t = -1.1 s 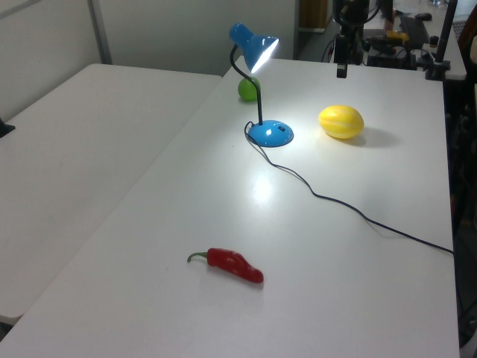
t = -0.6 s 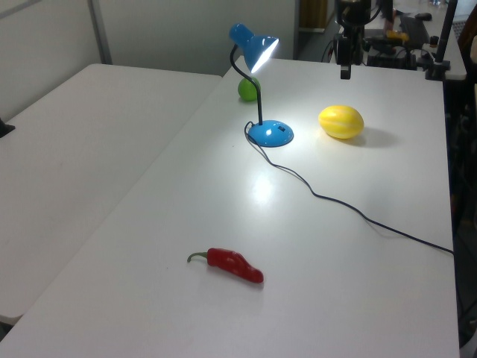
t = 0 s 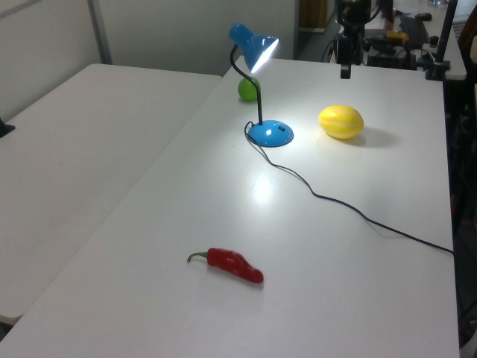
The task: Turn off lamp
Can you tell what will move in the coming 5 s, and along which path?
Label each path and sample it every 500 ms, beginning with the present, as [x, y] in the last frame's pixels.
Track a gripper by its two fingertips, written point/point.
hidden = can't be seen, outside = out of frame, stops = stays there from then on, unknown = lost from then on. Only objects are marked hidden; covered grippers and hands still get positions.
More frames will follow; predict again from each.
gripper: [355, 59]/[346, 77] [353, 66]/[347, 76] [350, 73]/[350, 73] [346, 71]/[346, 71] [330, 90]/[330, 90] [314, 109]/[314, 109] [303, 119]/[303, 119] [291, 124]/[290, 124] [286, 124]/[286, 124] stops

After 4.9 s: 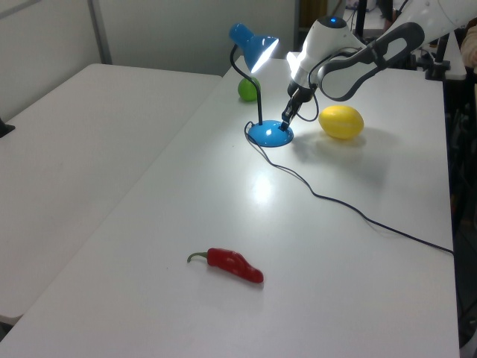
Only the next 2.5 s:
gripper: [285, 127]/[285, 127] [285, 128]/[285, 128] [292, 134]/[292, 134] [300, 127]/[300, 127] [318, 108]/[318, 108] [339, 79]/[339, 80]

